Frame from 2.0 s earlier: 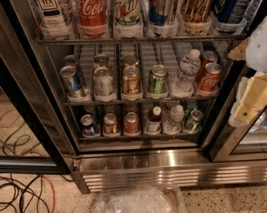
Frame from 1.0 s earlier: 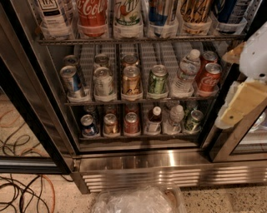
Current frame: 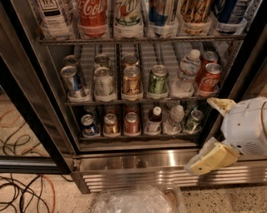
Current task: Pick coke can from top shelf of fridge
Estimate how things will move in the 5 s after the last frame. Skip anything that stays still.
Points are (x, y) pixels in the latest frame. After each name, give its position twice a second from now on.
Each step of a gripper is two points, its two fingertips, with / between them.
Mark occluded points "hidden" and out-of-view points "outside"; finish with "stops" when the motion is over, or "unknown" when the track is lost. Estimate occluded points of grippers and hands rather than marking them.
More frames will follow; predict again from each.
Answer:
robot gripper: (186, 168)/(208, 101) (182, 159)/(209, 97) (176, 134)/(217, 89) (173, 121)/(222, 83) (171, 117)/(221, 80) (159, 120)/(208, 80) (138, 125)/(189, 79) (125, 124)/(183, 80) (107, 120)/(170, 73) (91, 114)/(156, 62) (85, 106)/(146, 54)

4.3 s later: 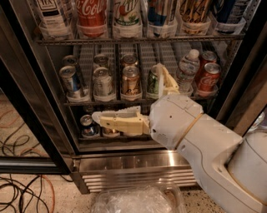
robot gripper: (93, 116)/(159, 65) (87, 108)/(150, 57) (81, 101)/(140, 48) (76, 92)/(133, 39) (74, 89)/(133, 35) (67, 97)/(128, 45) (60, 100)/(124, 49) (53, 99)/(122, 50) (55, 89)/(124, 46) (58, 78)/(128, 43) (58, 72)/(129, 40)

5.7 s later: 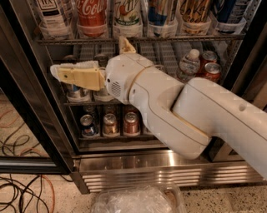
robot gripper: (52, 69)/(121, 37) (47, 64)/(115, 32) (48, 62)/(115, 28) (51, 56)/(115, 20) (53, 52)/(112, 20) (56, 49)/(108, 21) (59, 46)/(105, 22) (59, 40)/(103, 17) (63, 36)/(105, 13) (65, 32)/(107, 11) (66, 27)/(107, 8)

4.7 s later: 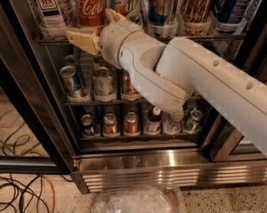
red Coca-Cola can: (91, 12) (91, 12) (91, 12) (91, 12) (91, 11) (91, 10) (91, 10) (91, 10) (90, 9) (89, 8) (86, 3)
robot gripper: (66, 30)/(107, 10) (65, 26)/(106, 6) (64, 21)/(106, 3) (63, 17)/(105, 0) (62, 16)/(105, 0) (66, 14)/(104, 0) (71, 11)/(102, 0) (73, 11)/(102, 0) (72, 10)/(102, 0) (71, 9)/(101, 0) (69, 4)/(99, 0)

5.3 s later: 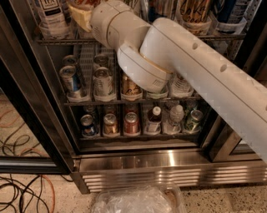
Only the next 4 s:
red Coca-Cola can: (86, 4) (87, 2) (86, 3) (83, 6) (83, 6) (85, 6) (86, 7) (92, 33) (99, 59)
robot gripper: (68, 5)/(98, 0) (69, 3)/(100, 0) (68, 6)/(100, 0) (64, 13)/(100, 0) (63, 14)/(99, 0) (65, 15)/(102, 1) (66, 16)/(102, 1) (73, 43)/(109, 26) (80, 71)/(115, 51)

